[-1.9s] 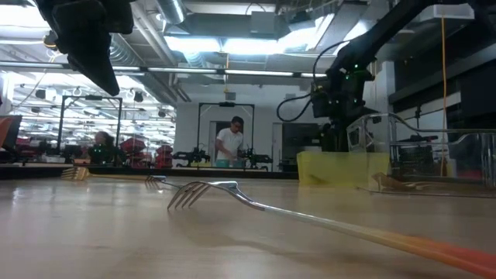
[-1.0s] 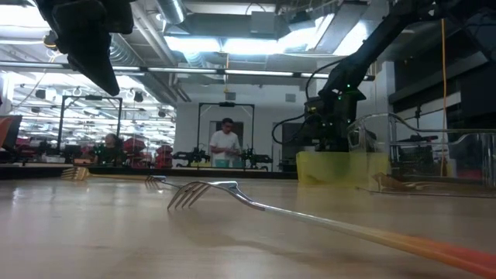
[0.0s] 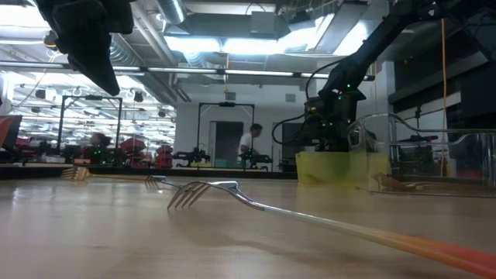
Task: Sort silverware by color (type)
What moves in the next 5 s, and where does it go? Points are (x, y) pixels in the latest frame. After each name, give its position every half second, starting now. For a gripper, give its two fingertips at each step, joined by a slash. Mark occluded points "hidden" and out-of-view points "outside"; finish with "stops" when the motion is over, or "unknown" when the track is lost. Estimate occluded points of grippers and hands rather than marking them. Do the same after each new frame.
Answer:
gold fork: (104, 176) (104, 176) (104, 176) (104, 176) (104, 176) (104, 176) (104, 176) (104, 176) (103, 175) (114, 173) (153, 152)
robot's left gripper: (118, 94)/(119, 92) (121, 93)/(122, 92) (128, 103)/(130, 102) (128, 110)/(130, 109) (136, 108)/(138, 107) (139, 136)/(140, 134) (118, 161)/(119, 161) (108, 177)/(108, 178) (109, 179)/(109, 179) (118, 178)/(118, 178) (158, 157)/(158, 157)
robot's right gripper: (337, 182)/(333, 182) (338, 182)/(335, 182) (342, 182)/(340, 182) (336, 173)/(333, 174) (321, 148)/(319, 148) (274, 116)/(272, 116) (267, 110)/(263, 109) (292, 111)/(286, 110) (314, 77)/(310, 76) (342, 46)/(339, 47) (342, 38)/(339, 40)

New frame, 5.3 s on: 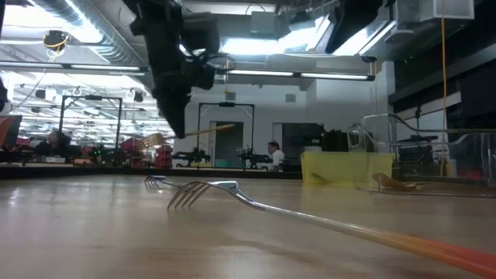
gold fork: (181, 136) (198, 124) (207, 119) (214, 115) (218, 113) (220, 113) (220, 113) (220, 113) (220, 113) (222, 117) (226, 123)
robot's left gripper: (182, 139)/(182, 139) (199, 127)/(199, 127) (206, 122)/(206, 122) (215, 118)/(215, 118) (218, 117)/(218, 116) stops
robot's right gripper: (330, 55)/(328, 56) (277, 65)/(277, 66) (255, 71)/(255, 73) (243, 79)/(243, 81) (240, 103)/(240, 105) (239, 106)/(238, 108) (239, 108)/(239, 109) (239, 108)/(239, 109) (239, 108)/(239, 108) (239, 108)/(239, 108) (245, 114)/(245, 114)

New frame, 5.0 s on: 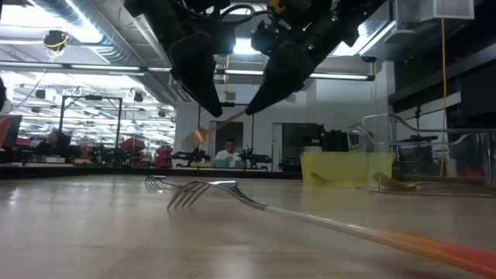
gold fork: (226, 123) (277, 97) (329, 71) (369, 83) (400, 122) (422, 149) (426, 155) (427, 156) (427, 160) (430, 176) (432, 182)
robot's right gripper: (245, 114)/(245, 114) (287, 93)/(287, 93) (347, 56)/(347, 56) (409, 46)/(409, 46) (443, 101)/(443, 101) (444, 141)/(444, 140) (452, 150)/(452, 150) (455, 152)/(454, 151) (457, 153)/(455, 152) stops

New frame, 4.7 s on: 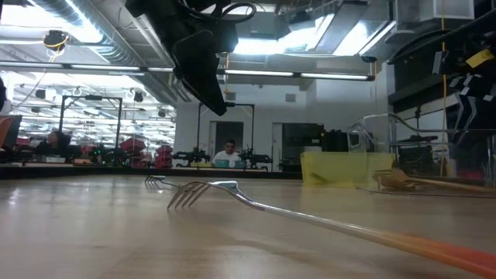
robot's left gripper: (223, 114)/(224, 113) (223, 114)/(224, 113) (223, 114)/(223, 113) (223, 114)/(223, 113) (224, 117)/(223, 116) (213, 149)/(209, 149) (182, 158)/(175, 159) (179, 159)/(170, 159) (178, 159)/(172, 159) (174, 164)/(168, 164) (168, 179)/(161, 180)
robot's right gripper: (458, 154)/(454, 150) (458, 154)/(454, 150) (461, 147)/(456, 143) (426, 93)/(422, 93) (399, 64)/(393, 63) (375, 67)/(372, 67) (369, 80)/(366, 80) stops

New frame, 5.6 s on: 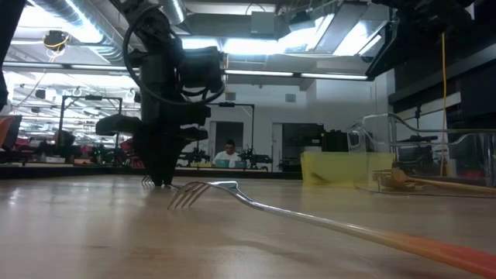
silver fork: (187, 184) (181, 184) (228, 153) (285, 92) (306, 52) (318, 78) (330, 120) (325, 132) (325, 146) (327, 163) (329, 174)
robot's left gripper: (164, 191)/(157, 192) (164, 192)/(164, 192) (223, 165)/(223, 165) (294, 97)/(294, 97) (304, 54)/(304, 54) (331, 75)/(331, 75) (329, 122)/(329, 122) (322, 139)/(322, 139) stops
robot's right gripper: (369, 80)/(366, 80) (369, 80)/(366, 80) (381, 67)/(377, 68) (386, 69)/(382, 70) (382, 67)/(378, 67) stops

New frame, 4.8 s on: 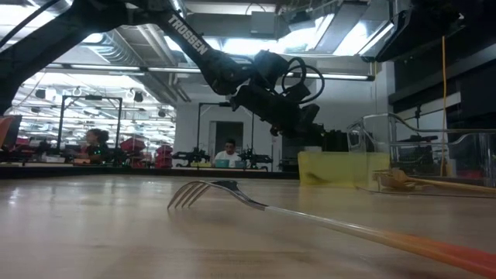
orange-handled fork: (339, 227) (339, 227) (339, 227) (339, 227) (339, 227) (339, 227) (339, 227) (339, 227) (332, 227) (315, 228) (301, 228)
robot's left gripper: (319, 140)/(323, 140) (325, 139)/(328, 139) (355, 111)/(359, 109) (355, 67)/(358, 62) (345, 74)/(348, 68) (333, 65)/(331, 55) (300, 46)/(290, 32) (279, 103)/(264, 96) (256, 180)/(238, 180) (226, 202)/(207, 205) (205, 219)/(186, 223)
robot's right gripper: (380, 64)/(376, 65) (380, 64)/(376, 65) (380, 64)/(377, 65) (381, 64)/(377, 65) (393, 63)/(387, 66) (394, 62)/(388, 66) (394, 62)/(388, 66) (394, 62)/(388, 66) (392, 71)/(385, 74) (393, 80)/(386, 82) (393, 80)/(386, 82)

